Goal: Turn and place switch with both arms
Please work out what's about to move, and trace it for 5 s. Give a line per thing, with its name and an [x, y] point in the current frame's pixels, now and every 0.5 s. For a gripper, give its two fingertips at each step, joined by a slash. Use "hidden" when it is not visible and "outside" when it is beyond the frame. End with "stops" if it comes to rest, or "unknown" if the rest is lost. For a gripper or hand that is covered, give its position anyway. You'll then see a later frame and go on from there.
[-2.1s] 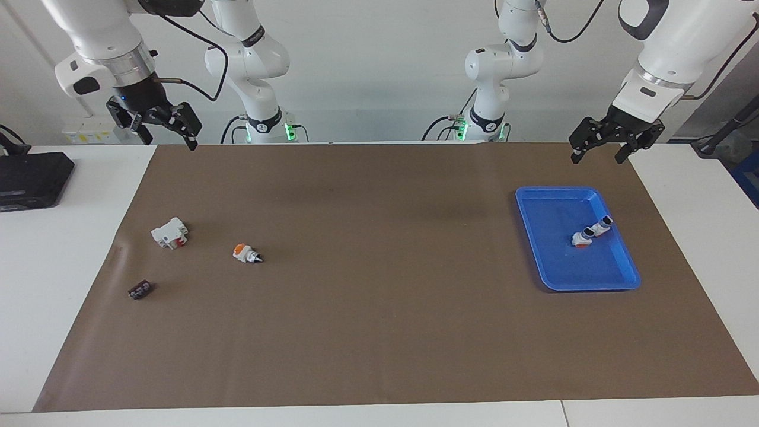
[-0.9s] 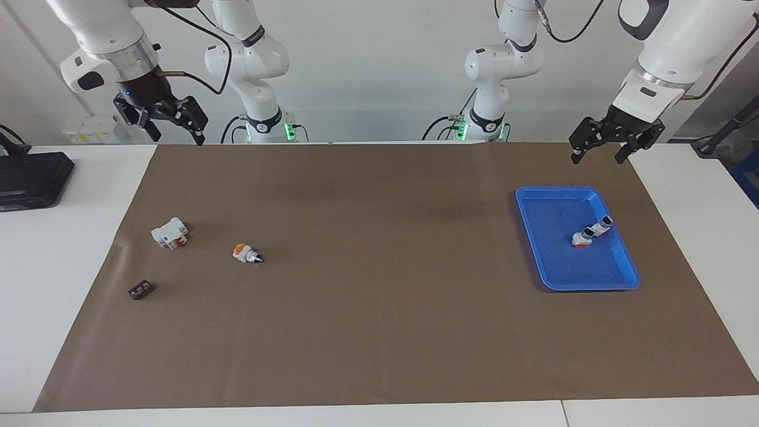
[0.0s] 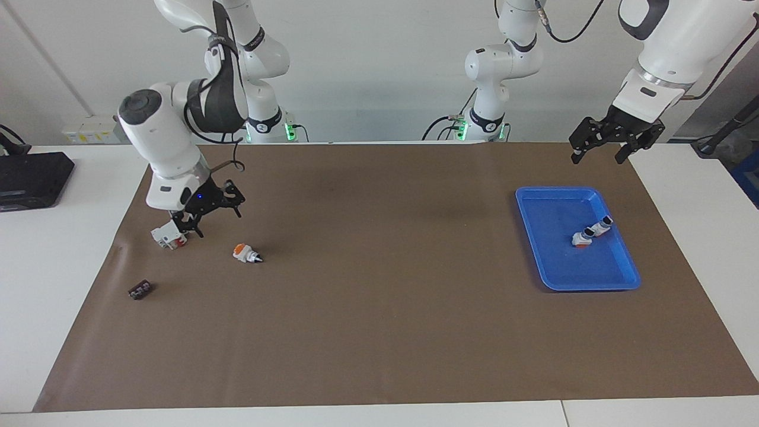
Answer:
white and orange rotary switch: [247, 254] [247, 254] [247, 254] [247, 254] [247, 254] [260, 250] [308, 235] [367, 220] [406, 211] [425, 202] [435, 196]
robot's left gripper: [578, 160]/[619, 160] [578, 160]/[619, 160] [578, 160]/[619, 160] [578, 160]/[619, 160] [578, 160]/[619, 160] [578, 160]/[619, 160] [578, 160]/[619, 160] [575, 160]/[616, 160] [565, 158]/[605, 159] [526, 168]/[557, 166] [487, 186]/[505, 172]
robot's right gripper: [203, 235]/[238, 217] [234, 261]/[258, 237] [235, 262]/[256, 239] [234, 263]/[250, 246] [237, 264]/[252, 248] [247, 258]/[255, 247] [302, 247]/[307, 234] [366, 235]/[369, 221] [404, 224]/[408, 212] [420, 216]/[424, 203] [433, 209]/[437, 198]

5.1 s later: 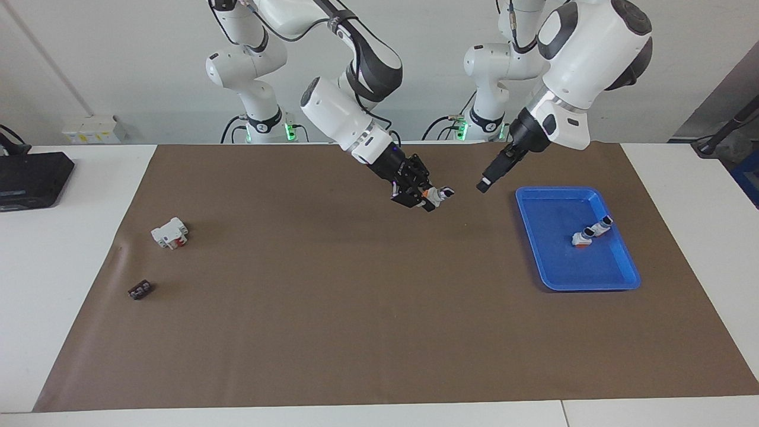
robot's left gripper: [483, 189]/[500, 174] [464, 203]/[470, 188] [458, 204]/[462, 193] [455, 205]/[458, 195] [456, 206]/[458, 197] [455, 199]/[458, 189] [459, 197]/[460, 185] [471, 196]/[470, 183] [471, 200]/[469, 185] [465, 208]/[463, 192] [457, 205]/[455, 190]

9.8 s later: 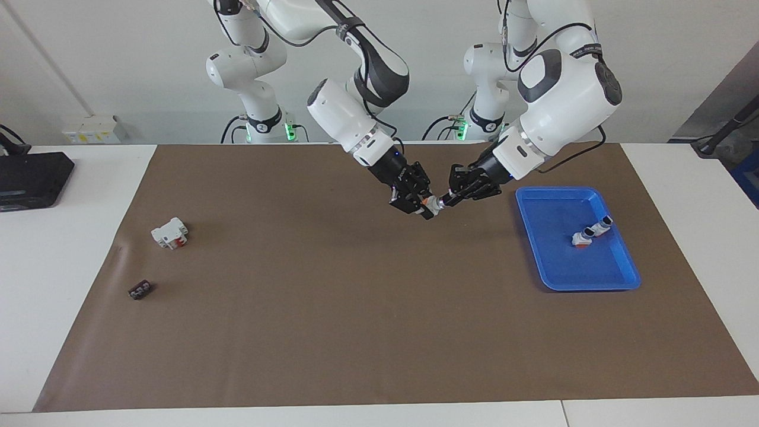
white and orange rotary switch: [435, 204] [435, 204] [435, 203] [435, 203] [433, 203] [449, 208] [510, 219] [549, 217] [567, 233] [568, 243] [565, 244]
robot's left gripper: [448, 202]/[451, 203] [448, 201]/[451, 202] [448, 200]/[451, 202] [448, 200]/[452, 201] [445, 199]/[448, 201] [458, 203]/[461, 204] [523, 214]/[526, 215] [561, 214]/[564, 214] [581, 229]/[584, 229] [578, 238]/[581, 238] [576, 239]/[580, 239]
robot's right gripper: [432, 218]/[436, 207] [432, 217]/[437, 206] [433, 217]/[437, 206] [433, 216]/[438, 206] [430, 219]/[440, 196] [427, 220]/[438, 195] [393, 242]/[408, 218] [322, 269]/[349, 246] [288, 278]/[327, 254] [257, 281]/[295, 253] [220, 250]/[262, 227]

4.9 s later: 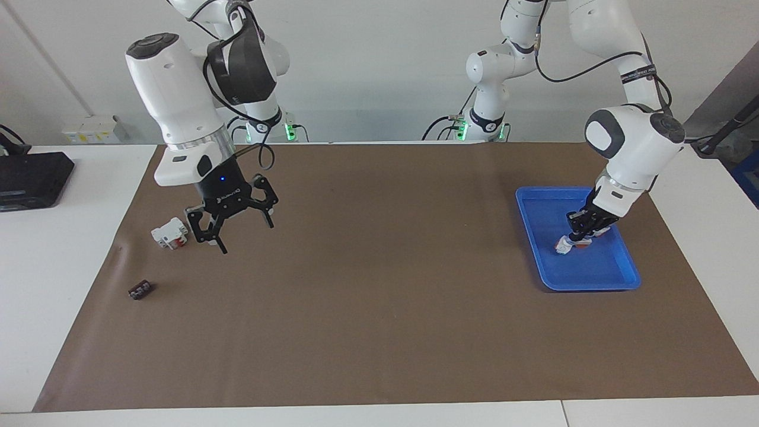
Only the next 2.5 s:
robot's left gripper: [576, 239]/[579, 239] [571, 239]/[590, 238] [578, 220]/[602, 220] [562, 182]/[588, 182] [567, 149]/[600, 148] [571, 145]/[614, 143]
robot's right gripper: [225, 251]/[268, 228] [178, 233]/[225, 219] [138, 159]/[188, 153] [110, 136]/[159, 133] [130, 138]/[174, 139] [140, 140]/[182, 140]

